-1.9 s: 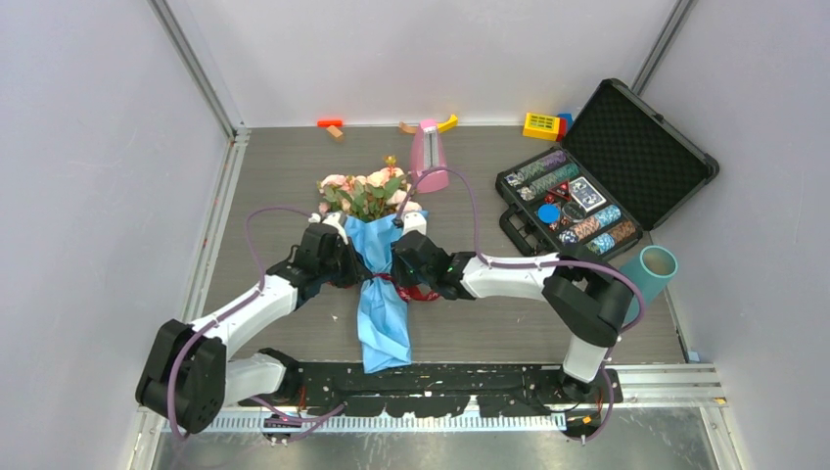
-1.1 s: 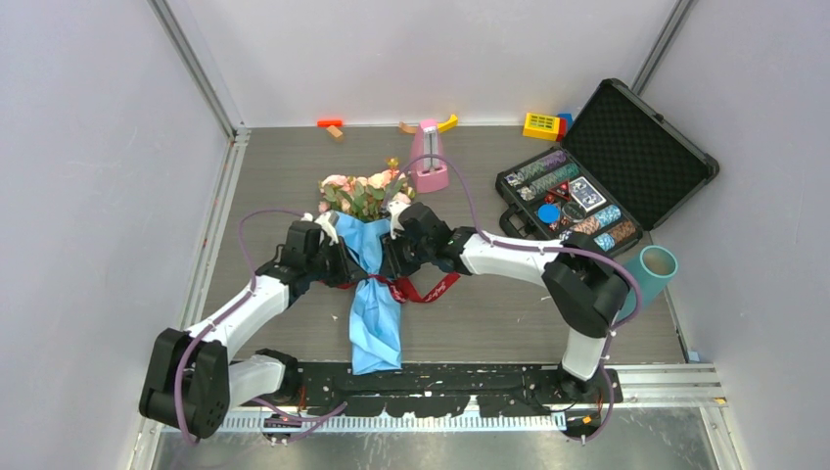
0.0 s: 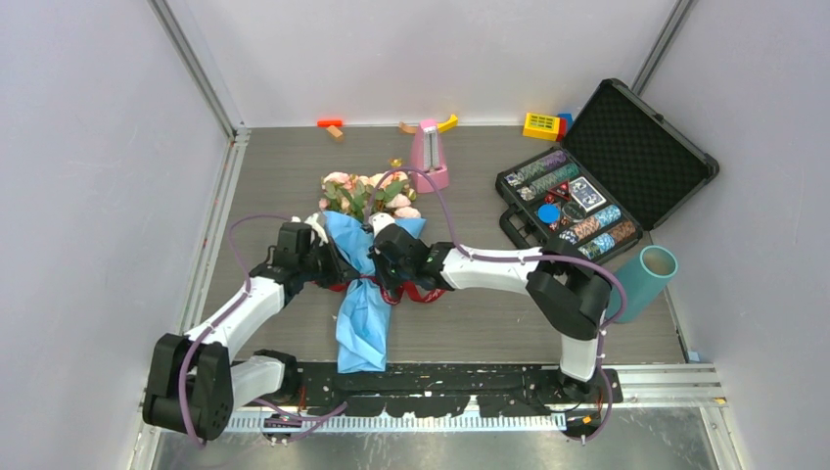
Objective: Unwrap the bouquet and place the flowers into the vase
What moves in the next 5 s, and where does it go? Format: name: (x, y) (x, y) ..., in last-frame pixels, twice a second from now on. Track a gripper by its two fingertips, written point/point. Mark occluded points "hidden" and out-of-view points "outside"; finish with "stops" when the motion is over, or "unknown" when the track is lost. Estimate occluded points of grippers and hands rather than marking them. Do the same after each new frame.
blue wrapping paper: (368, 288) (364, 288) (364, 288) (364, 288) (364, 288) (364, 288) (364, 288) (364, 288) (369, 289) (378, 290) (387, 289)
robot's left gripper: (356, 273)/(357, 273) (344, 275)/(354, 271) (356, 267)/(370, 267) (353, 274)/(365, 275) (352, 275)/(360, 276) (356, 276)/(356, 277) (359, 272)/(360, 272) (354, 275)/(364, 275) (347, 275)/(364, 277) (353, 271)/(370, 274) (360, 271)/(377, 274)
robot's right gripper: (379, 277)/(379, 277) (395, 280)/(395, 280) (398, 276)/(398, 276) (399, 276)/(399, 276) (398, 276)/(398, 276) (395, 276)/(395, 276) (384, 279)/(388, 278) (383, 296)/(387, 294) (384, 272)/(384, 272) (385, 264)/(385, 264) (381, 258)/(381, 258)

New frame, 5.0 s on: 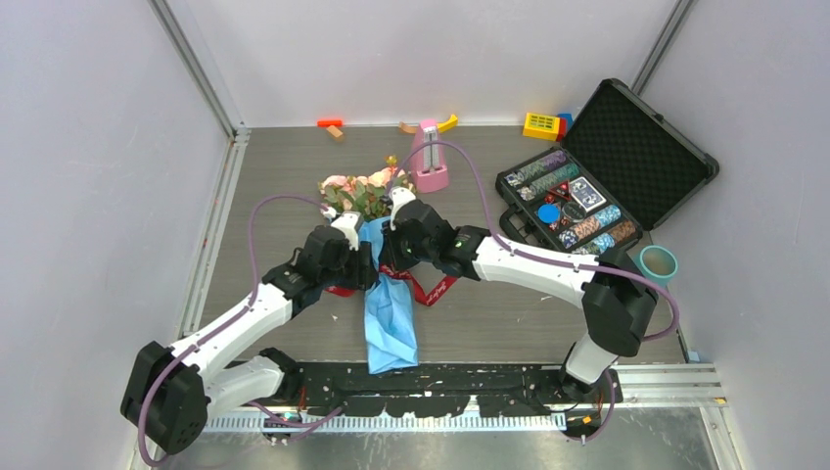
blue wrapping paper: (386, 290) (393, 286) (393, 281) (396, 280) (397, 282) (399, 284) (409, 275) (410, 274) (410, 274) (409, 275) (393, 280)
robot's left gripper: (360, 272)/(377, 274) (366, 273)/(382, 275) (377, 271)/(393, 270) (381, 264)/(393, 262) (389, 262)/(399, 259) (392, 255)/(393, 255) (390, 263)/(402, 262) (395, 262)/(412, 258) (398, 252)/(410, 249) (402, 245)/(402, 245) (373, 251)/(374, 251)
robot's right gripper: (381, 259)/(381, 259) (381, 254)/(381, 254) (380, 241)/(380, 241) (380, 241)/(380, 241) (380, 241)/(380, 241) (388, 243)/(388, 243) (394, 237)/(394, 237) (392, 238)/(392, 238) (391, 237)/(391, 237) (387, 237)/(387, 237) (399, 228)/(413, 229)

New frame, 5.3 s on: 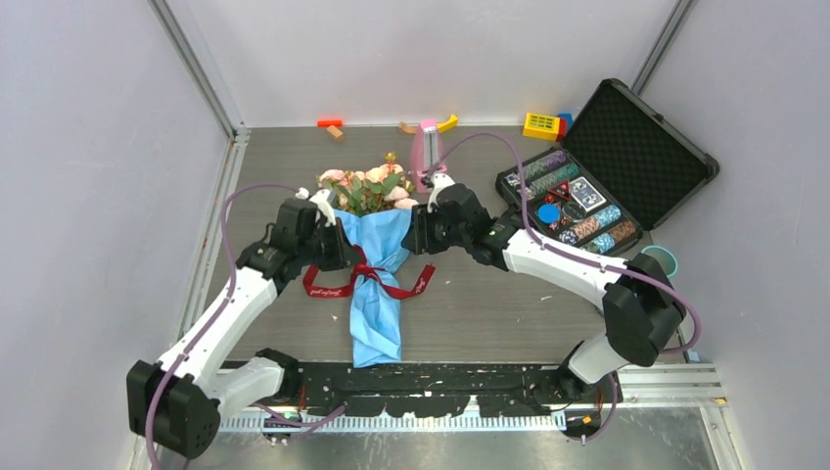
robot's left gripper: (360, 258)/(360, 258) (360, 277)/(360, 277) (361, 278)/(361, 278) (361, 277)/(362, 277) (354, 274)/(355, 274) (338, 268)/(338, 268) (333, 270)/(333, 270) (324, 273)/(325, 273) (331, 274)/(331, 273) stops
robot's right gripper: (403, 244)/(414, 241) (373, 273)/(379, 269) (366, 273)/(372, 267) (368, 268)/(372, 264) (375, 264)/(375, 264) (391, 256)/(391, 256) (403, 252)/(403, 252) (410, 259)/(410, 259) (368, 261)/(374, 257) (375, 272)/(382, 266) (380, 266)/(380, 266)

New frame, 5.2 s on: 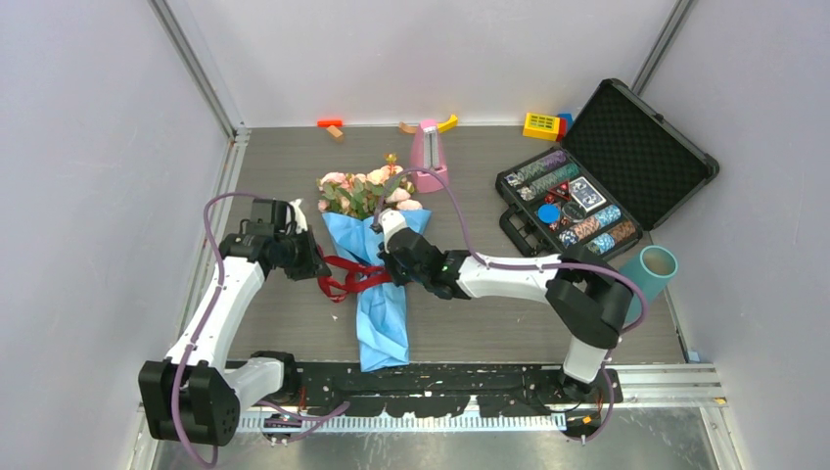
robot's right gripper: (388, 265)/(388, 265) (399, 268)/(400, 268) (374, 266)/(385, 258) (371, 274)/(380, 266) (373, 269)/(377, 264) (384, 265)/(384, 265) (398, 266)/(398, 266) (378, 261)/(387, 255) (371, 274)/(376, 270) (367, 268)/(372, 263) (369, 275)/(374, 270)

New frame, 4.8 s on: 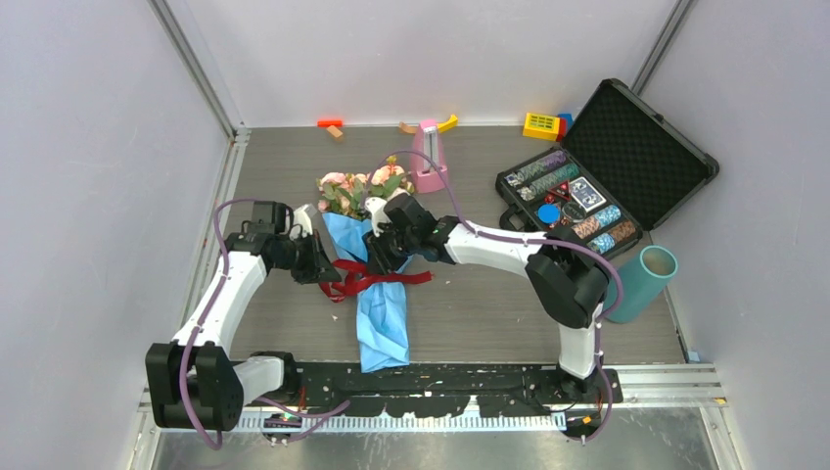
red ribbon: (367, 278) (366, 278) (363, 277) (361, 275) (359, 274) (357, 273) (354, 272) (348, 272) (340, 274) stops
robot's left gripper: (339, 278)/(339, 277) (339, 277)/(339, 277) (338, 277)/(339, 276) (338, 276)/(338, 276) (338, 276)/(339, 276) (336, 277)/(336, 277) (324, 279)/(325, 279) (307, 273)/(308, 273) (304, 264)/(305, 264) stops
robot's right gripper: (368, 272)/(373, 267) (368, 274)/(374, 268) (375, 269)/(384, 260) (380, 264)/(387, 257) (386, 259)/(386, 259) (387, 249)/(387, 249) (403, 263)/(403, 263) (407, 260)/(408, 260) (391, 261)/(408, 253) (355, 269)/(364, 262) (351, 276)/(359, 268)

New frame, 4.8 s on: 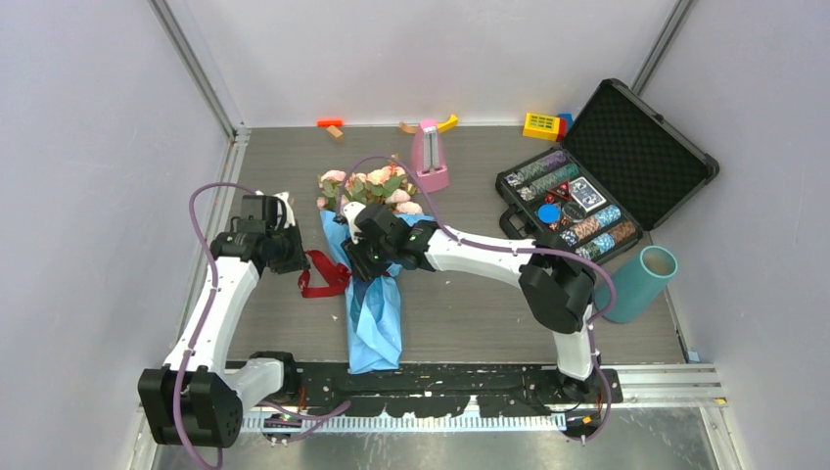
red ribbon: (338, 275) (338, 275) (337, 276) (337, 277) (342, 275) (350, 273) (359, 271) (362, 271) stops
robot's left gripper: (307, 265)/(308, 264) (308, 265)/(309, 264) (306, 264)/(312, 263) (302, 259)/(330, 254) (335, 254)/(359, 251) (346, 265)/(365, 260) (351, 271)/(370, 268) (356, 260)/(371, 260) (369, 260)/(369, 260) (377, 258)/(378, 258) (401, 248)/(402, 248)
robot's right gripper: (355, 276)/(362, 269) (350, 277)/(358, 269) (358, 273)/(358, 273) (374, 250)/(374, 250) (396, 249)/(396, 249) (421, 241)/(421, 241) (429, 240)/(429, 240) (431, 238)/(431, 238) (436, 239)/(436, 239) (459, 248)/(459, 248) (460, 249)/(483, 253)

